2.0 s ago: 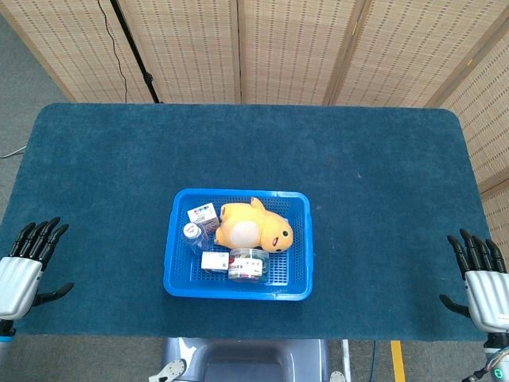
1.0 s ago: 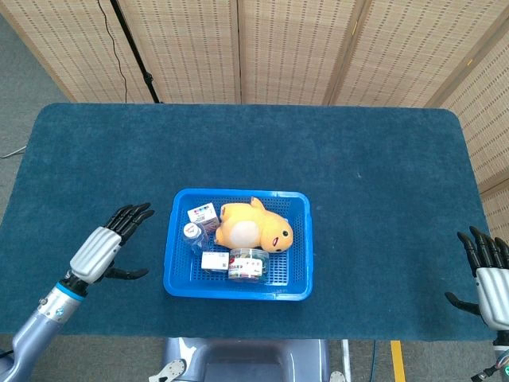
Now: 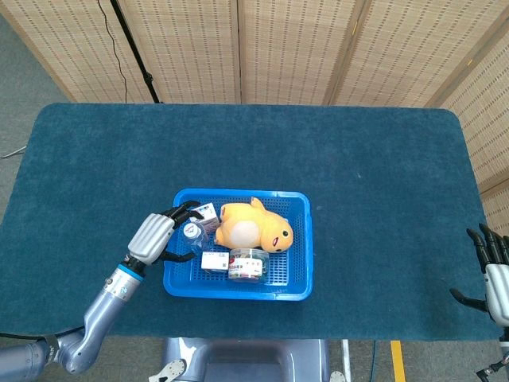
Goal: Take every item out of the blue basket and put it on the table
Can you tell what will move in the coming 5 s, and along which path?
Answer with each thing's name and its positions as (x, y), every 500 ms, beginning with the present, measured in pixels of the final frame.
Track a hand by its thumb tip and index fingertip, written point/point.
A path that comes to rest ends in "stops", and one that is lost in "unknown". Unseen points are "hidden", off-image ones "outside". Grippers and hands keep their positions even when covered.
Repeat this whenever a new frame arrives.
clear plastic water bottle: (196, 238) (195, 233) (160, 197) (134, 169) (146, 165) stops
white and pink milk carton: (204, 219) (204, 217) (204, 220) (204, 218) (204, 219) (204, 219) (204, 219) (204, 219) (206, 221) (205, 219) (174, 199)
left robot hand: (195, 254)/(204, 217) (195, 244)/(196, 218) (161, 209)/(156, 181) (135, 177)/(127, 151) (156, 188)/(145, 133) (173, 244)/(189, 187) (199, 249)/(216, 197) (201, 248)/(216, 205) (205, 237)/(215, 209) (205, 230)/(213, 205) (173, 209)/(178, 182)

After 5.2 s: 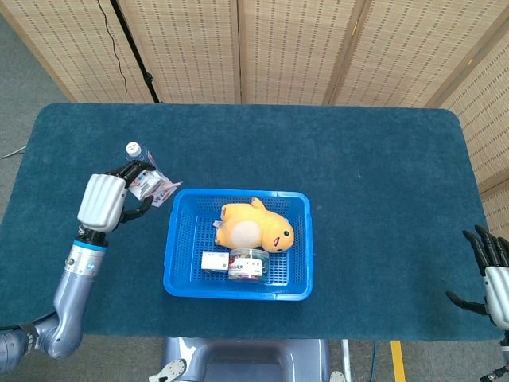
white and pink milk carton: (154, 186) (140, 185) (155, 198) stops
yellow plush toy: (254, 228) (254, 228) (254, 228) (254, 228) (254, 228) (254, 228) (254, 227) (250, 219) (195, 186) (113, 168) (96, 170)
left robot hand: (152, 197)/(155, 169) (141, 194)/(141, 163) (160, 216)/(162, 162) (190, 242)/(208, 190) (218, 253)/(252, 210) (227, 248)/(265, 210) (232, 248)/(266, 215) (229, 240)/(255, 207) (174, 215)/(192, 173) (100, 198)/(106, 153) (88, 199)/(85, 148)
right robot hand: (446, 292)/(463, 231) (445, 293)/(460, 231) (445, 292)/(461, 231) (448, 292)/(465, 230) (452, 289)/(471, 228) (452, 287)/(472, 227) (452, 287)/(472, 226) (452, 288)/(473, 226) (450, 289)/(471, 228) (445, 291)/(464, 229) (442, 291)/(459, 229)

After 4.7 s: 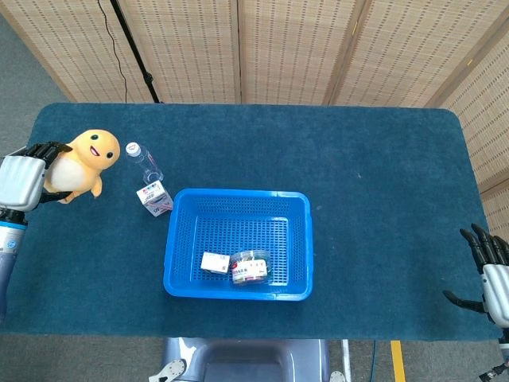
yellow plush toy: (80, 165) (102, 173) (102, 178) stops
purple and white juice carton: (216, 263) (216, 263) (216, 263) (216, 263) (216, 263) (216, 258) (201, 236) (134, 213) (91, 215) (95, 233) (97, 240)
clear jar of colorful clips: (251, 267) (251, 267) (251, 267) (251, 267) (251, 267) (251, 258) (253, 251) (249, 269) (249, 264) stops
left robot hand: (72, 193)/(72, 149) (103, 207)/(102, 153) (150, 238)/(165, 183) (189, 275)/(219, 230) (209, 281)/(242, 238) (219, 270)/(230, 251) (206, 247)/(204, 239) (144, 223)/(138, 215) (96, 223)/(95, 213) (137, 250)/(149, 208) (184, 272)/(212, 221)

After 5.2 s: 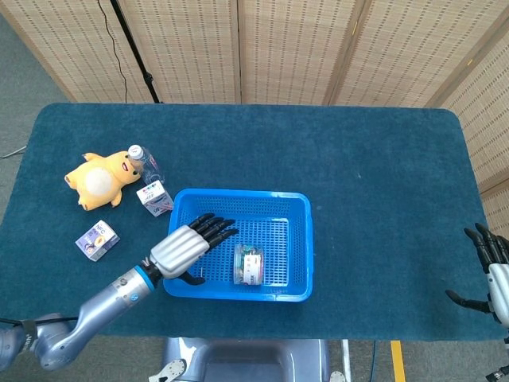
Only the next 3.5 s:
clear jar of colorful clips: (249, 264) (249, 264) (249, 263) (248, 255) (225, 237) (158, 233) (138, 242) (143, 236)
left robot hand: (204, 280)/(239, 231) (232, 287)/(267, 240) (243, 283)/(273, 240) (242, 275)/(266, 238) (220, 258)/(242, 216) (157, 255)/(174, 212) (139, 262)/(152, 221) (107, 269)/(105, 216)
right robot hand: (446, 290)/(464, 228) (446, 290)/(464, 228) (445, 290)/(462, 228) (445, 290)/(463, 228) (443, 291)/(459, 229) (436, 295)/(450, 232) (435, 295)/(447, 232) (437, 288)/(451, 227)

